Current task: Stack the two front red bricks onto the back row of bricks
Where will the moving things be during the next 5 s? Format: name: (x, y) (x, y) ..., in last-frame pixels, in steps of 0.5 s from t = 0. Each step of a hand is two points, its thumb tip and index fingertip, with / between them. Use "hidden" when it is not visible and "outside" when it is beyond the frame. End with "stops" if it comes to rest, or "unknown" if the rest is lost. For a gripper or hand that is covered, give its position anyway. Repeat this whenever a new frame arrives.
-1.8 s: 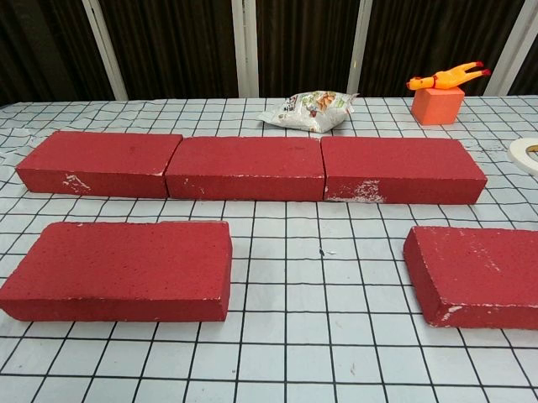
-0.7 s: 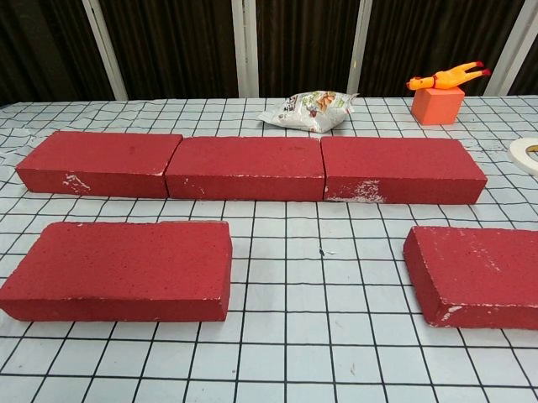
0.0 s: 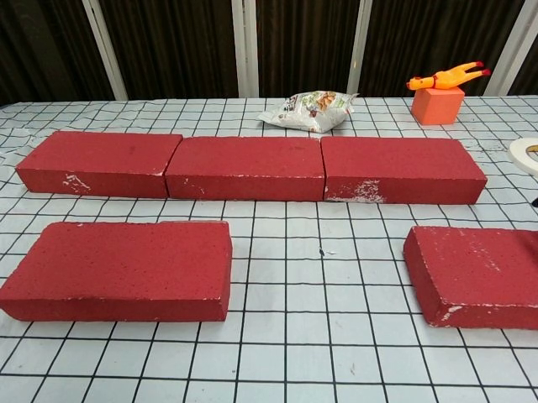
red brick with white scuffs: (519, 277) (519, 277) (519, 277) (520, 274) (521, 266) (485, 192) (436, 122) (360, 107) (327, 119) (321, 132) (322, 136)
right robot hand: (536, 294)/(533, 204) (536, 306)/(498, 213) (536, 314)/(482, 219) (536, 311)/(484, 222) (536, 301)/(487, 219) (504, 219)/(449, 147) (450, 141)/(398, 80) (360, 120)/(329, 71) (326, 131)/(303, 87) (319, 144)/(299, 101) (320, 148)/(301, 105)

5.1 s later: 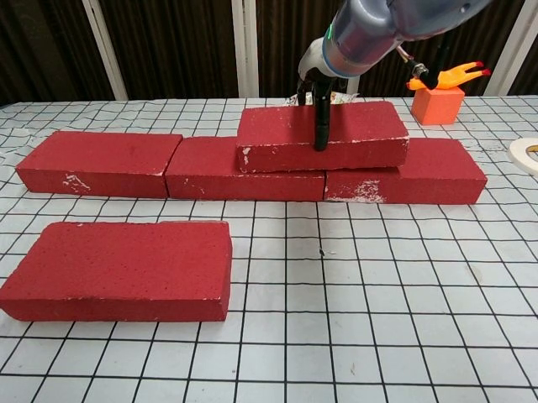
right robot hand: (320, 149)/(302, 106) (322, 150)/(303, 106) (324, 152)/(306, 108) (324, 155)/(306, 111) (324, 156)/(305, 112) (323, 157)/(305, 112) (321, 155)/(304, 106) (321, 147)/(303, 97) (335, 127)/(312, 73) outside outside

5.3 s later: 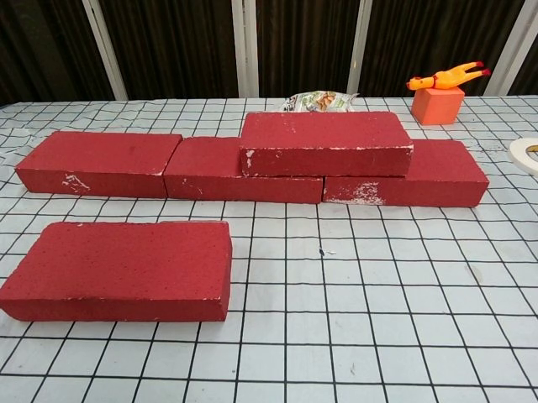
red brick: (123, 272) (123, 272) (123, 272) (123, 272) (123, 272) (123, 272) (123, 272) (121, 269) (119, 266) (116, 237) (113, 175)
left robot hand: outside outside (20, 266)/(71, 169) (61, 287)/(128, 194) (78, 297)/(145, 207) (76, 304)/(143, 214) (76, 306)/(140, 217) (74, 303)/(137, 219) (72, 296)/(134, 218) (69, 266)/(131, 191) (65, 195)/(129, 132)

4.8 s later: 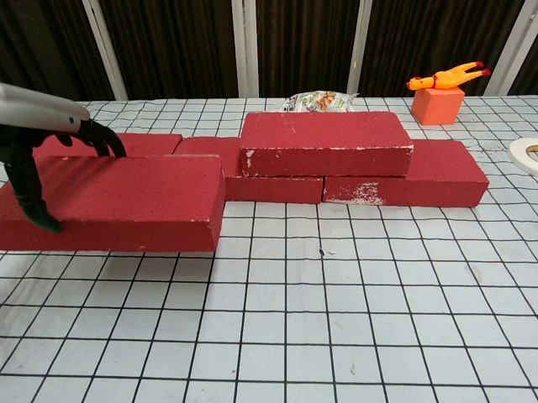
red brick: (108, 204) (120, 141) (130, 110) (120, 112) (114, 116) (133, 129) (141, 135) (149, 139) (154, 139) (156, 139) (158, 139)
left robot hand: (58, 229)/(123, 159) (75, 154)/(137, 100) (91, 119)/(143, 75) (83, 120)/(134, 79) (80, 124)/(129, 85) (98, 139)/(147, 98) (108, 145)/(154, 104) (117, 149)/(161, 107) (122, 149)/(165, 107) (126, 149)/(167, 107) (129, 150)/(168, 107)

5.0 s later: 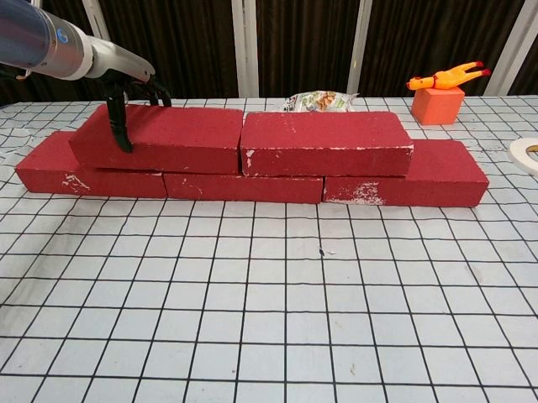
left robot hand: (129, 150)/(168, 107) (131, 151)/(169, 107) (132, 152)/(171, 107) (133, 153)/(172, 105) (113, 131)/(156, 80) (8, 154)/(55, 87) (9, 172)/(65, 116) (21, 182)/(76, 128) (30, 186)/(84, 130) (39, 187)/(89, 130) (45, 186)/(92, 129)

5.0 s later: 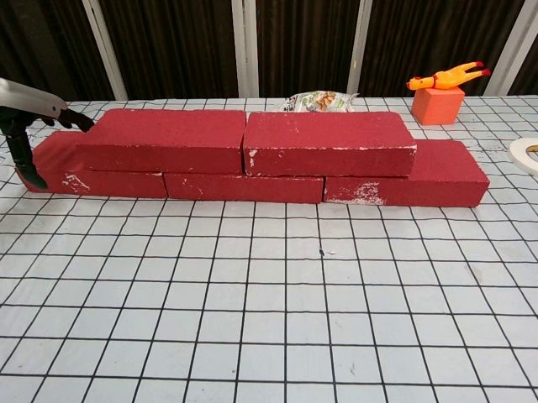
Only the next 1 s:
left robot hand: (45, 186)/(92, 129) (45, 186)/(95, 130) (3, 177)/(57, 113)

